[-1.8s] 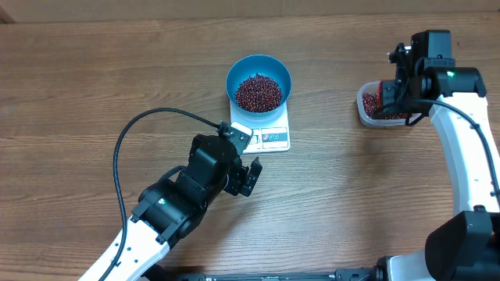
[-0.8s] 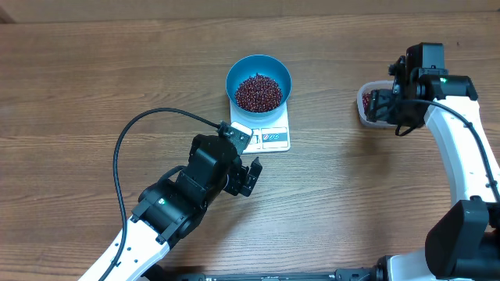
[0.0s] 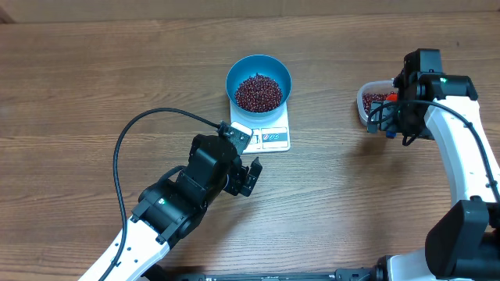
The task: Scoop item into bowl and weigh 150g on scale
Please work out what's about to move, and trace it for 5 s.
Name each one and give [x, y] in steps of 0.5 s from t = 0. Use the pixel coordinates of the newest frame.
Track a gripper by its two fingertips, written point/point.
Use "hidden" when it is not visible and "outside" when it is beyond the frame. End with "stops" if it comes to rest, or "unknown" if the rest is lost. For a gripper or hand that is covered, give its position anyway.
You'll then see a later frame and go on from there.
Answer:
robot's left gripper: [218, 141]/[256, 161] [218, 141]/[256, 161] [218, 141]/[256, 161] [218, 141]/[256, 161] [215, 147]/[252, 167] [227, 155]/[262, 175] [227, 174]/[264, 174] [227, 172]/[263, 170] stops

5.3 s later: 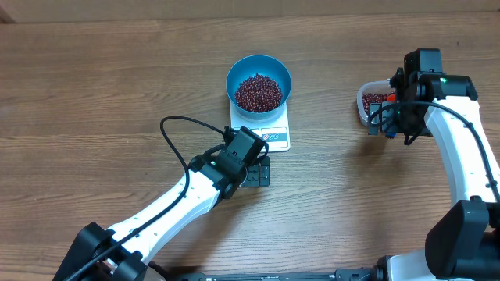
robot's left gripper: [226, 168]/[262, 169] [226, 168]/[262, 169] [226, 168]/[262, 169] [226, 168]/[262, 169] [226, 168]/[262, 169] [225, 168]/[262, 168] [224, 148]/[263, 157] [194, 147]/[233, 157] [178, 152]/[217, 165] [160, 151]/[201, 164] [158, 158]/[198, 168]

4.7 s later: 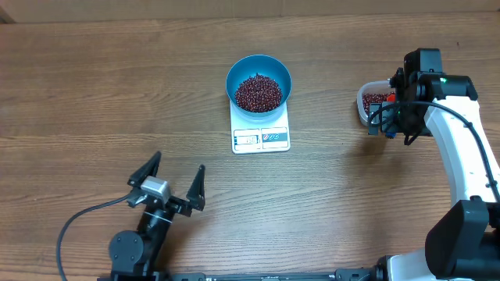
robot's right gripper: [372, 128]/[413, 128] [372, 128]/[413, 128] [372, 128]/[413, 128] [372, 128]/[413, 129] [372, 128]/[413, 129] [372, 125]/[413, 126] [368, 101]/[407, 102] [348, 94]/[384, 90] [352, 114]/[392, 105] [357, 137]/[401, 126] [360, 150]/[403, 143]

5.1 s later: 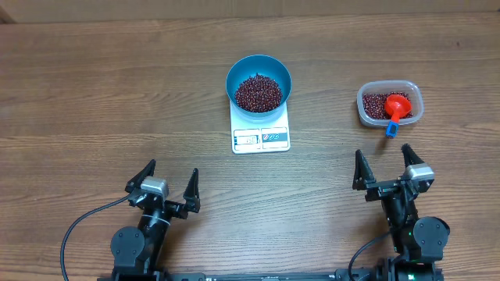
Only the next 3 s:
robot's right gripper: [360, 152]/[402, 146] [368, 155]/[408, 156] stops

